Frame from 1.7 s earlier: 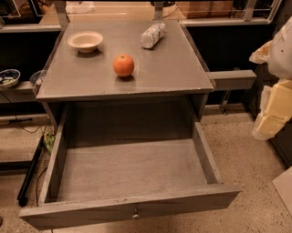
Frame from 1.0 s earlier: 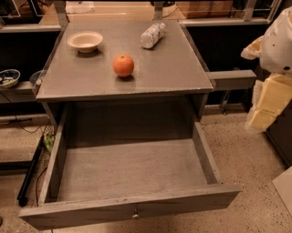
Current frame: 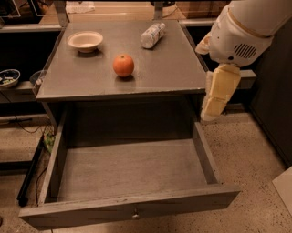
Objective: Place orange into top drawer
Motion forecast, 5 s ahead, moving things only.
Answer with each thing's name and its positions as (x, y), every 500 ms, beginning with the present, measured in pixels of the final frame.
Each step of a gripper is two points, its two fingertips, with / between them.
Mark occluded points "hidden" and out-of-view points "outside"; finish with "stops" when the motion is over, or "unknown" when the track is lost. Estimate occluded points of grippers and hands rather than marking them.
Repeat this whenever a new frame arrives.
robot gripper with yellow fingers: (207, 118)/(198, 50) (198, 101)/(190, 40) (185, 90)/(177, 36) (176, 83)/(167, 34) (170, 76)/(163, 30) (157, 71)/(151, 27) (146, 69)/(142, 26) (135, 67)/(132, 25) (127, 68)/(125, 28) (125, 72)/(124, 34) (125, 75)/(125, 39)

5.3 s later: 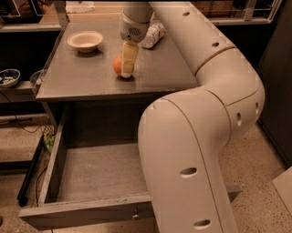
robot gripper with yellow fingers: (126, 76)/(126, 40) (121, 78)/(121, 43) (120, 80)/(120, 46) (121, 83)/(121, 49) (123, 84)/(123, 51) (125, 86)/(126, 53) (125, 84)/(125, 58) (124, 82)/(124, 61) (123, 80)/(123, 61) (123, 79)/(122, 60) (121, 75)/(121, 54)

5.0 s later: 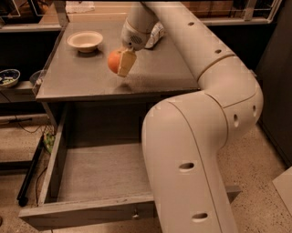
orange: (119, 62) (125, 55) (129, 58) (131, 63) (137, 71) (140, 86) (139, 98) (139, 109) (140, 114) (143, 122) (145, 131)
robot gripper with yellow fingers: (121, 75)/(121, 54) (127, 71)/(127, 47) (131, 75)/(131, 49) (132, 80)/(132, 54) (138, 88)/(138, 61) (141, 104)/(141, 76) (140, 116)/(140, 88) (140, 126)/(140, 99) (141, 130)/(141, 104) (143, 138)/(143, 113) (145, 147)/(145, 122)

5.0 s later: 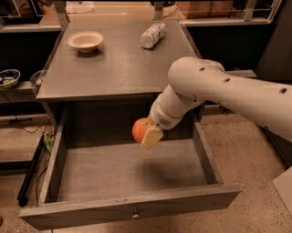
orange: (145, 131) (143, 136) (142, 142) (142, 144) (142, 151) (142, 154) (141, 157) (140, 160) (139, 163) stops
robot gripper with yellow fingers: (145, 147)/(145, 122) (144, 152)/(144, 127) (142, 158)/(142, 133) (142, 160)/(142, 136) (141, 166)/(142, 142) (141, 169)/(142, 146) (140, 172)/(141, 149) (139, 175)/(140, 152) (138, 178)/(139, 156) stops

